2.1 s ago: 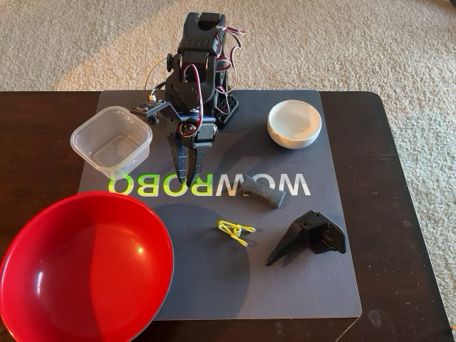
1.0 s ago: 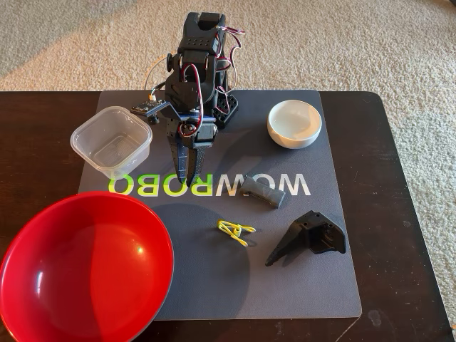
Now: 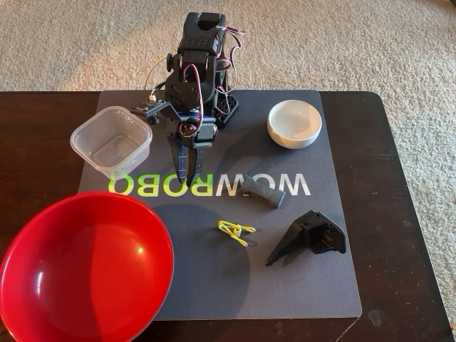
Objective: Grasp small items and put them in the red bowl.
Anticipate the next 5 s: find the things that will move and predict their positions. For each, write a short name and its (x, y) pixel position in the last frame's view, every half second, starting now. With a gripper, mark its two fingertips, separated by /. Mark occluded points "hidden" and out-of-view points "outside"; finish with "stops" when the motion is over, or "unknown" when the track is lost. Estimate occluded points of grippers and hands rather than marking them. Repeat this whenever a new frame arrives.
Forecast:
black pointed plastic part: (311, 234) (311, 234) (311, 234) (311, 234) (311, 234) (311, 234) (315, 235) (298, 225) (244, 214) (88, 239) (81, 271)
black robot gripper: (182, 184)/(189, 187) (182, 184)/(189, 187) (173, 182)/(182, 186) (220, 176)/(240, 185) (264, 193)/(286, 206) (295, 219)/(312, 234) (303, 227)/(314, 238) (292, 223)/(300, 232) (243, 218)/(248, 227) (98, 236)/(96, 250) (91, 260)/(88, 277)

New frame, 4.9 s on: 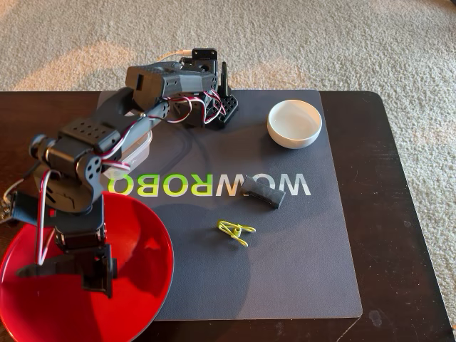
black pointed plastic part: (79, 269) (89, 278) (98, 286) (98, 286) (98, 286) (98, 286) (98, 286) (98, 286) (97, 289) (105, 284) (106, 285)
clear plastic container: (112, 142) (112, 142) (112, 142) (112, 142) (111, 141) (108, 134) (114, 138) (109, 194) (76, 234) (59, 273) (61, 271)
black robot gripper: (91, 264)/(88, 279) (90, 244)/(84, 267) (94, 219)/(88, 247) (125, 177)/(122, 199) (145, 144)/(144, 160) (127, 147)/(125, 160) (127, 153)/(125, 161) (120, 214)/(118, 224) (87, 266)/(83, 282) (73, 242)/(60, 286) (161, 223)/(158, 252)

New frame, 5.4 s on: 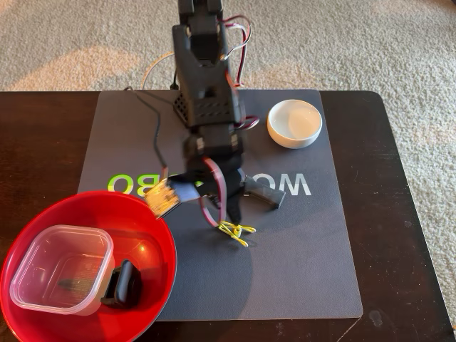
yellow wire clip: (236, 232) (236, 232) (236, 232) (236, 232) (244, 229) (262, 244) (284, 265) (284, 265) (284, 265) hidden (284, 247)
black robot gripper: (232, 207)/(236, 224) (195, 222)/(193, 241) (225, 222)/(226, 240) (229, 224)/(230, 243) (229, 226)/(230, 237) (235, 226)/(238, 238) (243, 225)/(248, 242) (254, 261)/(259, 283) (271, 256)/(277, 276) (281, 255)/(284, 264) (281, 247)/(284, 254)

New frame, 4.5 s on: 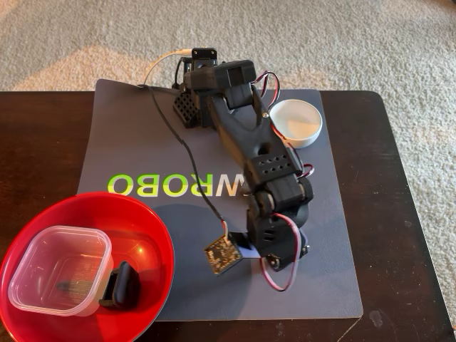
yellow wire clip: hidden (284, 247) (220, 216) (101, 224) (81, 255) stops
black robot gripper: (281, 255)/(284, 264) (281, 247)/(284, 254) (204, 219)/(204, 227) (86, 223)/(80, 231) (66, 226)/(43, 256) (259, 167)/(256, 183) (247, 175)/(227, 190) (259, 180)/(239, 197) (265, 181)/(247, 197) (268, 182)/(252, 197) (255, 176)/(238, 186)

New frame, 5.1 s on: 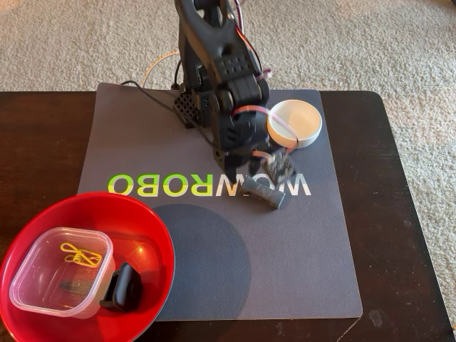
dark gray block: (264, 192) (264, 192) (269, 192) (252, 201) (169, 207) (111, 228) (109, 227) (95, 212) (83, 199) (91, 217) (102, 231)
black robot gripper: (252, 174)/(234, 184) (265, 184)/(247, 203) (273, 187)/(260, 199) (257, 200)/(246, 210) (168, 207)/(169, 221) (108, 227)/(107, 247) (107, 226)/(108, 256) (95, 213)/(93, 244) (85, 202)/(83, 232) (94, 216)/(94, 247) (105, 228)/(108, 260)

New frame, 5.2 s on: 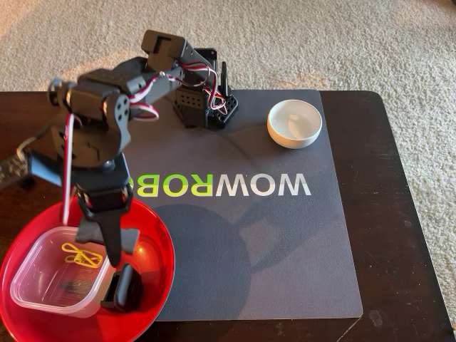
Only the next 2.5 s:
black pointed plastic part: (107, 287) (113, 288) (122, 289) (125, 291) stops
clear plastic container: (63, 272) (68, 278) (74, 286) (77, 289) stops
yellow wire clip: (83, 255) (82, 263) (81, 273) (81, 277) stops
dark gray block: (107, 237) (108, 230) (106, 241) (105, 246) stops
black robot gripper: (110, 233)/(115, 266) (111, 218)/(115, 249) (107, 218)/(111, 246) (201, 162)/(180, 181) (261, 117)/(231, 136) (284, 129)/(260, 146)

